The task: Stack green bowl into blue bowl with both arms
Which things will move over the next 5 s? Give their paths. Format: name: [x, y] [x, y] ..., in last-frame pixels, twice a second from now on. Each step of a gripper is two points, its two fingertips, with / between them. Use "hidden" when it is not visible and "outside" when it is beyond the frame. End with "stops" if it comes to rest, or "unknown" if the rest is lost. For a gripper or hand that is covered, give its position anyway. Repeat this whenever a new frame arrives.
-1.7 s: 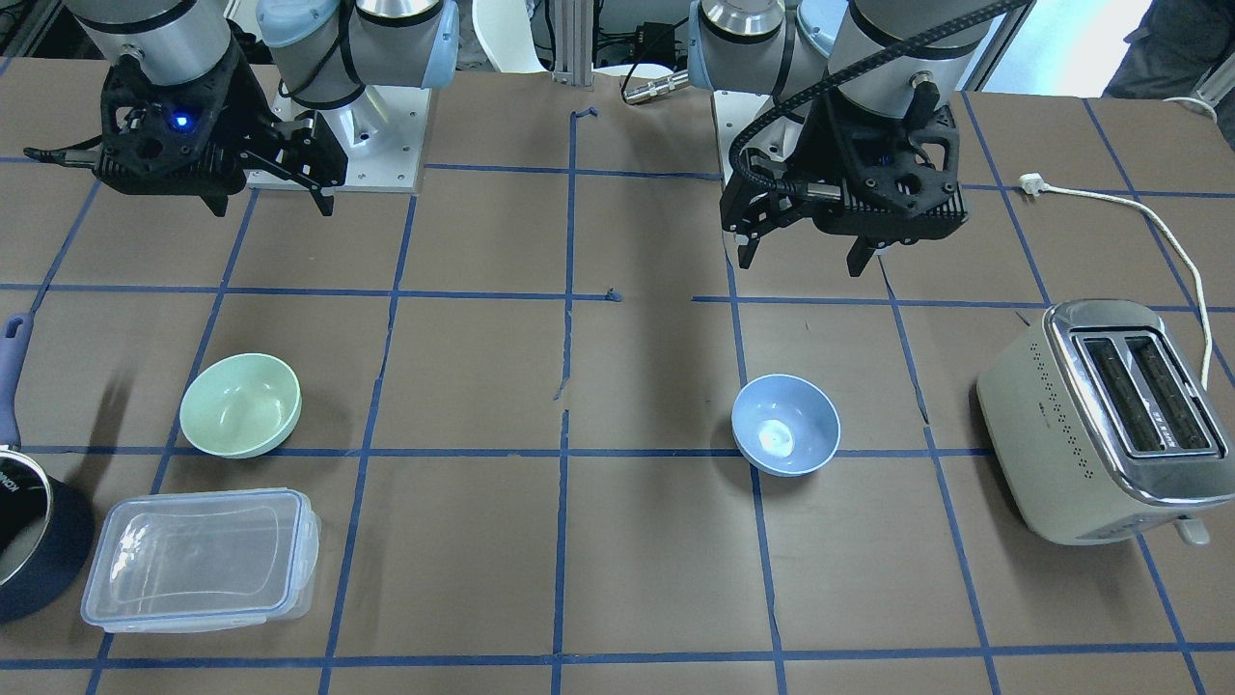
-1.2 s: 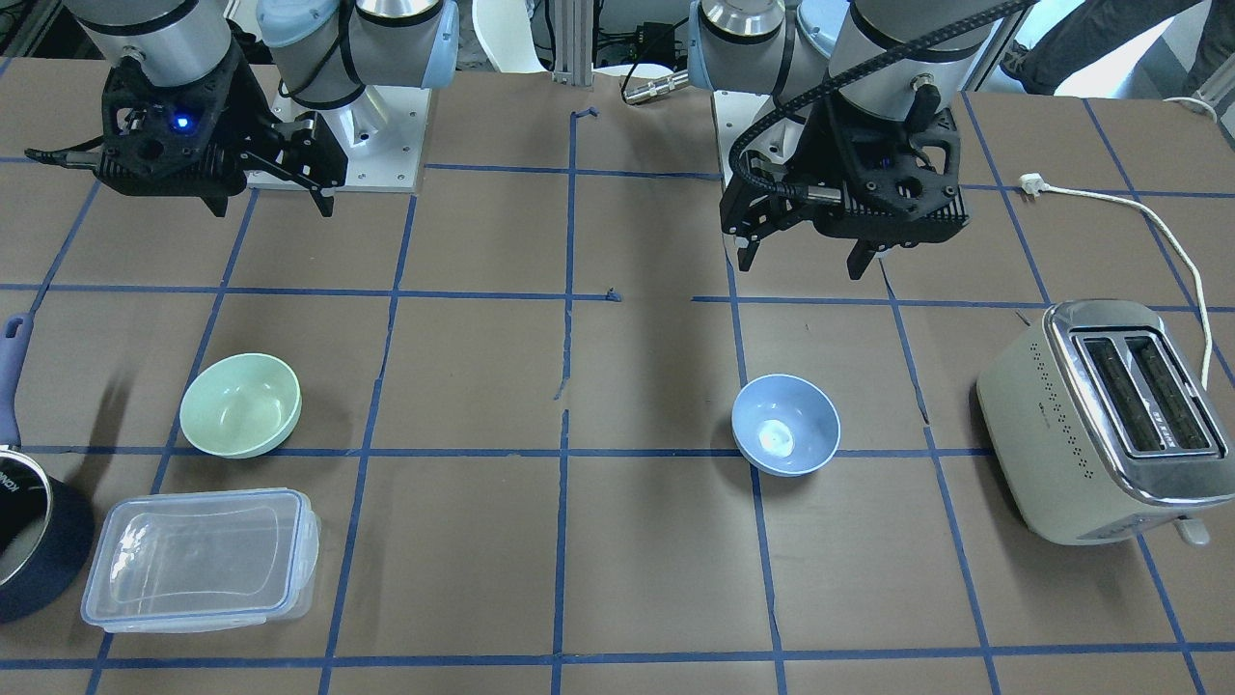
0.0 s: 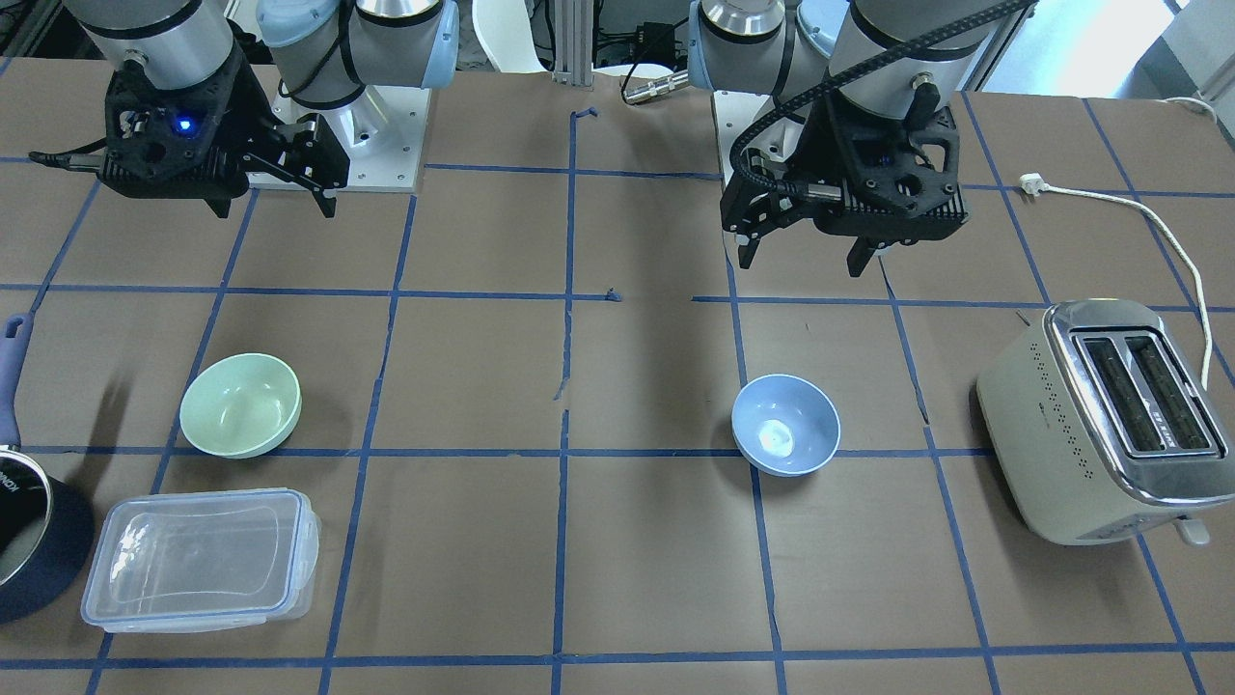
blue bowl: [785, 425] [785, 425] [785, 425] [785, 425] [785, 425] [785, 425] [785, 425] [785, 425] [786, 425] [787, 426] [728, 424]
robot's left gripper: [850, 266]/[752, 260] [851, 266]/[754, 260] [852, 267]/[755, 260] [852, 267]/[754, 261] [855, 266]/[757, 260] [853, 266]/[757, 261] [839, 290]/[749, 285] [795, 364]/[719, 362] [769, 416]/[702, 411] [740, 425]/[721, 422] [730, 431]/[726, 430]

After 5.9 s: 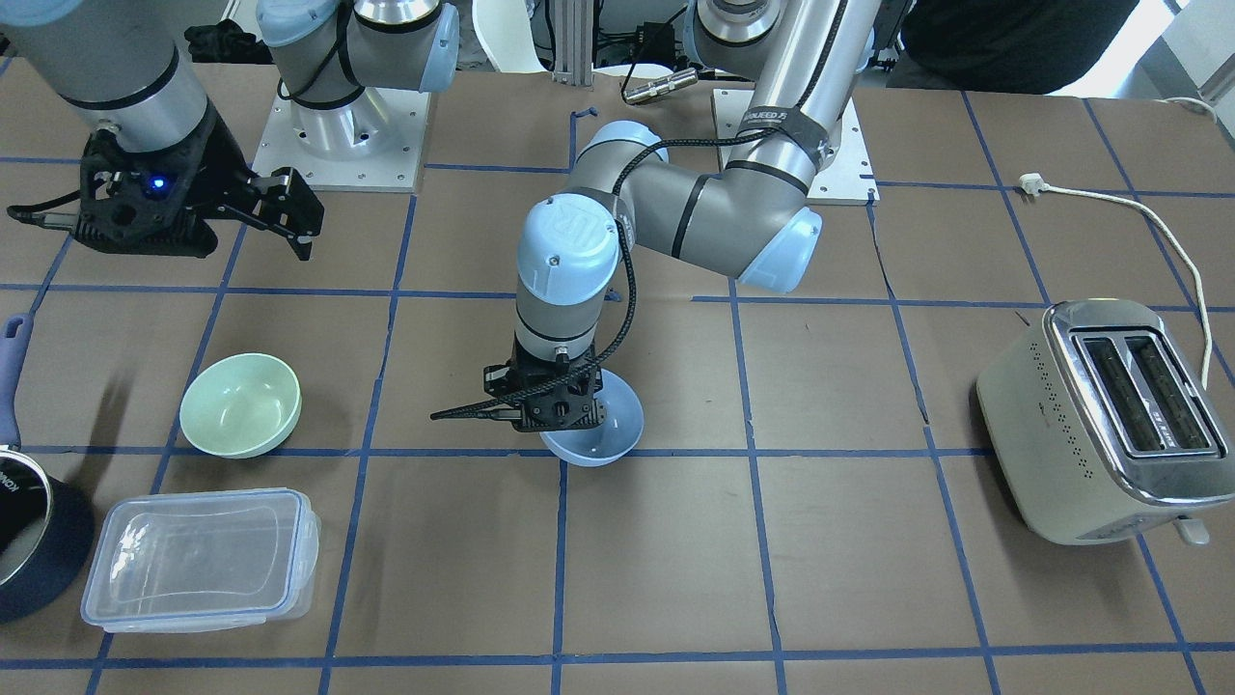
green bowl: [239, 405] [239, 405] [239, 405] [239, 405] [239, 405] [225, 415] [204, 430] [208, 425] [238, 420] [356, 415] [473, 411]
robot's left gripper: [542, 413]/[539, 413] [535, 407]/[509, 408] [623, 392]/[546, 397] [754, 318]/[663, 315] [787, 252]/[697, 249] [825, 244]/[736, 243] [878, 258]/[787, 256] stops
robot's right gripper: [303, 254]/[209, 251] [244, 323]/[157, 316] [262, 390]/[182, 385] [292, 413]/[214, 419] [311, 419]/[235, 427] [314, 420]/[242, 427] [276, 422]/[259, 424] [258, 421]/[254, 421] [303, 413]/[299, 413] [443, 415]/[439, 415] [559, 410]/[555, 410]

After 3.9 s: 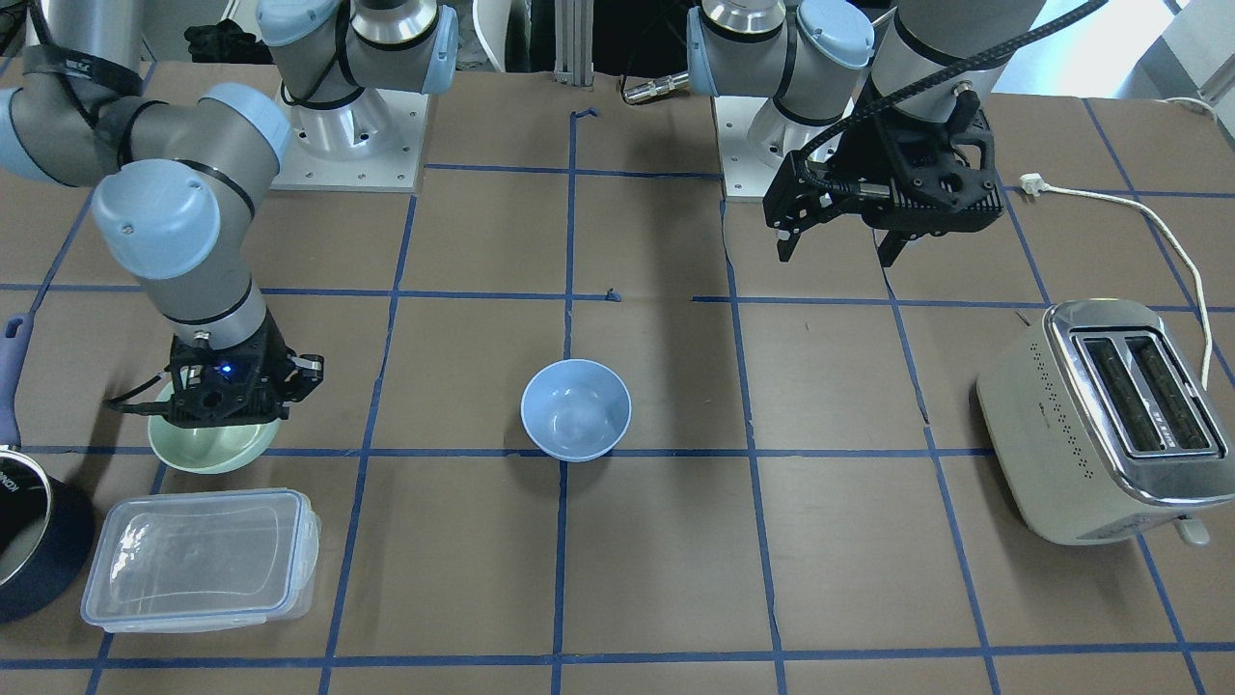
green bowl: [212, 421] [330, 416] [447, 412] [526, 407] [547, 400] [563, 396] [574, 405] stops
robot's right gripper: [283, 413]/[279, 413] [414, 415]/[410, 415] [541, 412]/[537, 412] [593, 400]/[590, 400] [610, 394]/[607, 394] [619, 389]/[616, 389] [635, 388]/[606, 390] [601, 405]/[522, 402] [471, 389]/[384, 378] [358, 341]/[264, 331] [311, 275]/[211, 273]

